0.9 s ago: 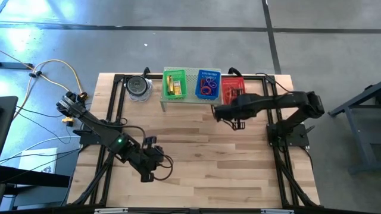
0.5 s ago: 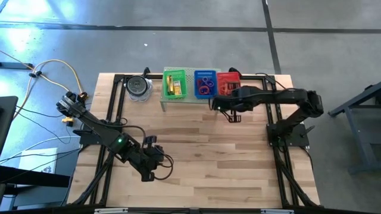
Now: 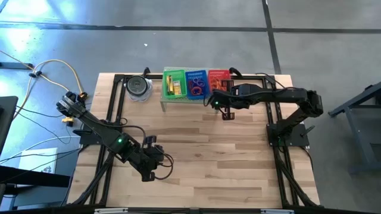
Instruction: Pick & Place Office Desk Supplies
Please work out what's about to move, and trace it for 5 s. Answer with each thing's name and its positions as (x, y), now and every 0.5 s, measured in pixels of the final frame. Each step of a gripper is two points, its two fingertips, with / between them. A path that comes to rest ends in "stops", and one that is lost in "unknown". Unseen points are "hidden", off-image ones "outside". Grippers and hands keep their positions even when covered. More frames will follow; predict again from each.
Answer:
robot's left gripper: (163, 158)/(163, 163) (163, 158)/(163, 163) (163, 159)/(162, 164) (163, 159)/(162, 164) (163, 159)/(162, 164) (163, 159)/(162, 164) (169, 144)/(169, 148) (159, 132)/(159, 134) (147, 119)/(147, 119) (142, 119)/(142, 119) (141, 123)/(141, 123)
robot's right gripper: (222, 99)/(222, 99) (219, 100)/(219, 100) (217, 99)/(217, 99) (214, 100)/(214, 97) (212, 101)/(212, 93) (220, 120)/(220, 112) (250, 140)/(249, 140) (262, 126)/(262, 126) (252, 132)/(252, 132) (242, 134)/(242, 134) (241, 135)/(241, 135)

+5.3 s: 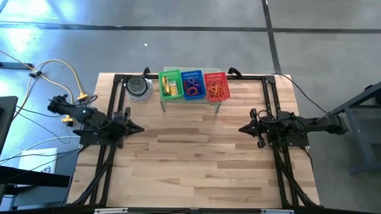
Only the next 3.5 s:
robot's left gripper: (144, 129)/(144, 129) (146, 140)/(146, 140) (148, 138)/(148, 138) (152, 129)/(152, 129) stops

